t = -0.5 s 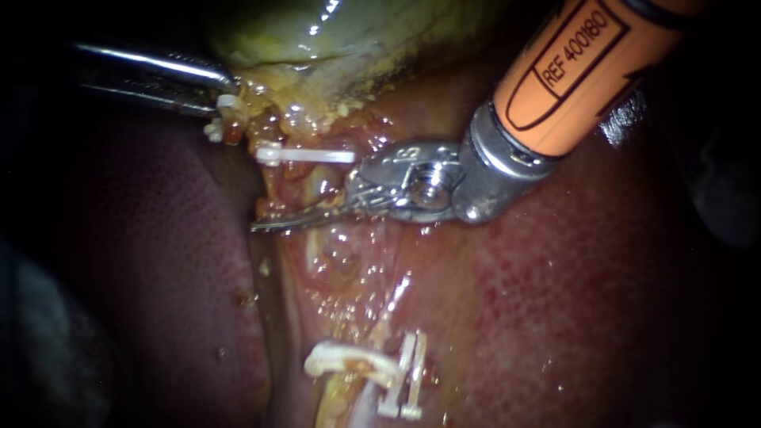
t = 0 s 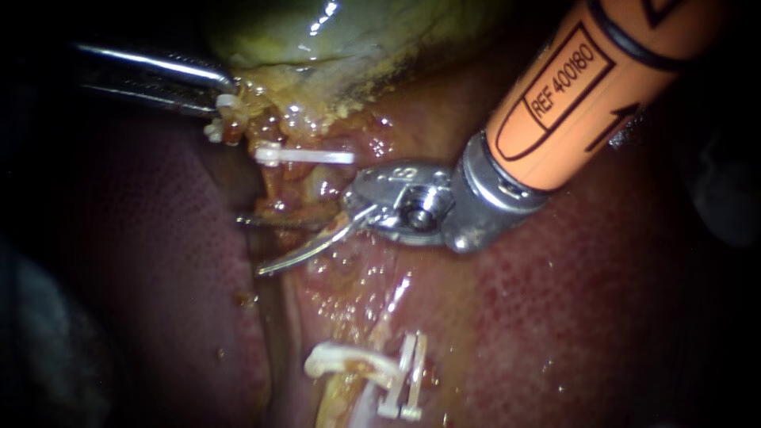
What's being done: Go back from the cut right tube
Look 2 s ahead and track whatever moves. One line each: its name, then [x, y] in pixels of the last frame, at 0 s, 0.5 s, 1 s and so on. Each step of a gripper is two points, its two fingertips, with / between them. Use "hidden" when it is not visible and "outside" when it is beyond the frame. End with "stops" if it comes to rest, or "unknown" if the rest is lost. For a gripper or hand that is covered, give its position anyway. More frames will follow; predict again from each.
green gallbladder: [351, 45] [348, 44] [348, 44] [356, 53] [364, 63]
left gripper (metal forceps): [237, 83]/[227, 112] [234, 81]/[225, 111] [234, 80]/[225, 110] [264, 102]/[252, 130] [301, 129]/[287, 156]
right gripper (curved scissors): [235, 220]/[259, 272] [309, 245]/[321, 320] [427, 223]/[432, 305] [460, 214]/[462, 297] [471, 209]/[472, 291]

